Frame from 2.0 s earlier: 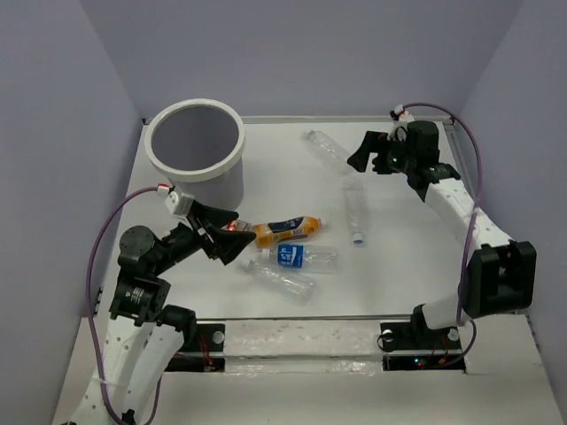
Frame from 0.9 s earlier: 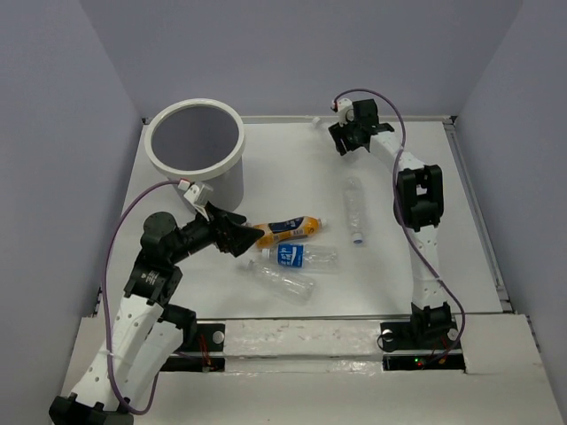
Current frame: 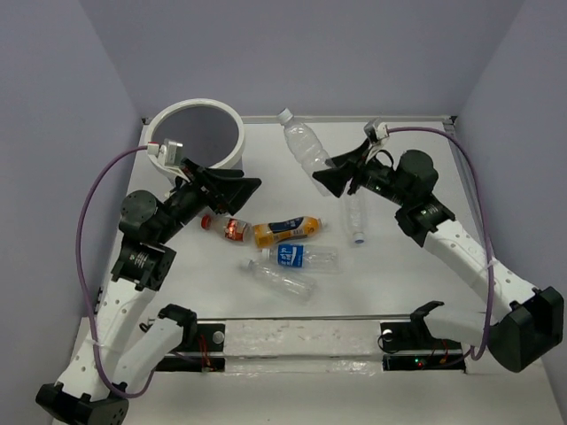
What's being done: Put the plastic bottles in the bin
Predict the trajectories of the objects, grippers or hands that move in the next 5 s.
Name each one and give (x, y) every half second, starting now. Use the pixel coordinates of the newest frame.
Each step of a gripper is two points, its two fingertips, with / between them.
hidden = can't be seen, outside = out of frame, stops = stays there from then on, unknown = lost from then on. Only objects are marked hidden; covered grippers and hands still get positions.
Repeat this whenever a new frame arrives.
clear plastic bottle: (307, 154) (286, 196) (278, 192) (204, 139) (187, 140) (204, 166) (203, 161) (209, 164) stops
clear plastic bottle: (356, 210) (356, 210) (356, 210) (356, 210) (356, 210) (357, 210) (367, 182) (278, 128) (202, 103) (200, 144) (187, 154)
robot's left gripper: (242, 170)/(259, 178) (266, 168)/(286, 173) (259, 152)/(275, 154) (165, 105)/(189, 96) (145, 111)/(166, 101) (147, 128)/(181, 115) (183, 162)/(213, 166) (206, 214)/(231, 221) (222, 244)/(245, 249) (225, 243)/(247, 247) (262, 241)/(286, 251)
robot's right gripper: (314, 172)/(325, 161) (294, 216)/(300, 203) (293, 217)/(306, 197) (327, 189)/(355, 184) (342, 191)/(370, 189) (346, 190)/(367, 189) (359, 155)/(377, 155) (267, 95)/(284, 86) (191, 77)/(206, 68) (196, 119)/(218, 105) (318, 166)/(322, 164)

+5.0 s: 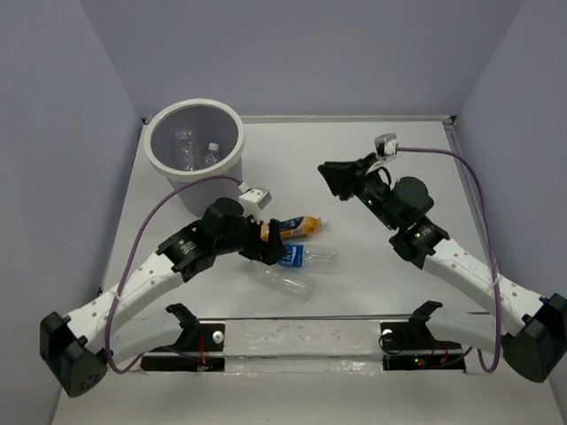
orange drink bottle: (288, 230) (288, 230) (288, 230) (288, 227) (280, 191) (270, 147) (170, 99) (184, 130) (212, 151) stops
clear plastic bottle: (281, 279) (281, 279) (281, 279) (281, 279) (281, 279) (281, 279) (281, 279) (281, 279) (280, 281) (266, 290) (255, 270)
robot's left gripper: (262, 241)/(286, 251) (288, 222)/(310, 241) (295, 214)/(313, 235) (297, 215)/(311, 231) (300, 204)/(314, 221) (269, 124)/(294, 135) (148, 81)/(175, 69) (151, 107)/(180, 92) (151, 126)/(181, 117) (196, 166)/(222, 175) (182, 168)/(211, 178)
robot's right gripper: (318, 167)/(323, 164) (351, 220)/(360, 219) (361, 235)/(370, 236) (361, 238)/(369, 239) (359, 237)/(369, 238) (352, 233)/(362, 231) (318, 243)/(329, 233) (269, 276)/(282, 255) (262, 284)/(274, 264) (251, 295)/(263, 273) (241, 276)/(253, 261)

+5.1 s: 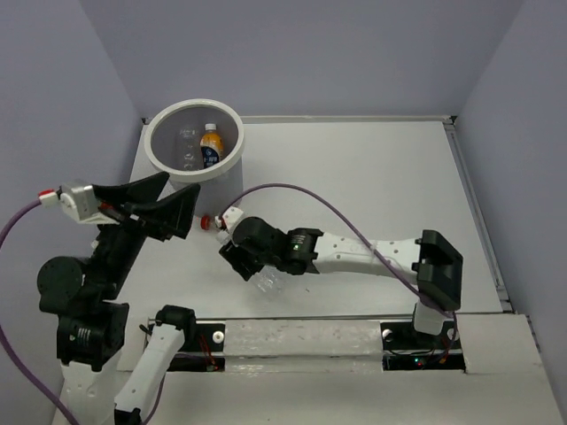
clear plastic bottle: (252, 265) (223, 157) (201, 107) (196, 146) stops
blue-label bottle: hidden (301, 257) (301, 257) (301, 257) (301, 257) (301, 257) (301, 258) (300, 260) (297, 253) (290, 239) (223, 146)
robot's left gripper: (167, 170)/(197, 179) (150, 183)/(179, 187) (165, 195)/(195, 201) (179, 193)/(208, 205) (249, 202)/(272, 214) (306, 226)/(324, 253) (318, 242)/(331, 268) (321, 247)/(329, 263) (316, 231)/(324, 242) (296, 215)/(306, 225) (200, 118)/(217, 119)
robot's right gripper: (236, 263)/(249, 248) (208, 92)/(230, 84) (179, 110)/(198, 100) (200, 104)/(225, 90) (324, 196)/(328, 195) (375, 222)/(393, 225) (386, 229)/(403, 233) (384, 230)/(400, 233) (362, 232)/(383, 233) (334, 230)/(355, 225) (275, 235)/(293, 220)

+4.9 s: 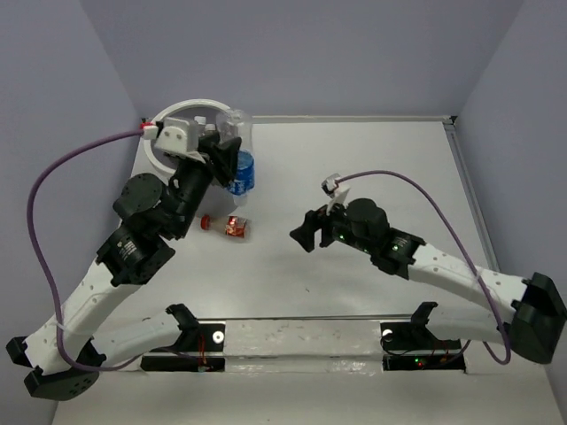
clear plastic bottle: (195, 149) (195, 149) (195, 149) (196, 149) (207, 152) (207, 152) (206, 151) (206, 151) hidden hidden (218, 154)
blue-label bottle: (237, 155) (169, 108) (155, 104) (174, 126) (179, 152) (180, 157) (180, 158) (181, 159) (185, 160) (188, 160) (190, 160)
small red-capped bottle: (227, 226) (227, 226) (227, 226) (227, 226) (225, 227) (224, 231) (207, 188) (188, 135) (193, 135) (196, 137) (197, 138)
robot's left gripper: (222, 133)/(239, 136) (144, 88)/(161, 82) (128, 82)/(143, 75) (151, 100)/(166, 96) (152, 122)/(185, 113) (147, 106)/(182, 96) (157, 150)/(188, 151) (151, 165)/(183, 167) (153, 167)/(186, 168) (147, 165)/(181, 163) (144, 176)/(178, 176)
robot's right gripper: (289, 234)/(308, 220) (245, 240)/(260, 220) (235, 240)/(248, 217) (232, 241)/(244, 219) (230, 237)/(239, 221) (235, 252)/(245, 235) (224, 207)/(239, 188) (188, 146)/(207, 132) (181, 143)/(207, 131) (188, 122)/(217, 108) (317, 168)/(321, 165)

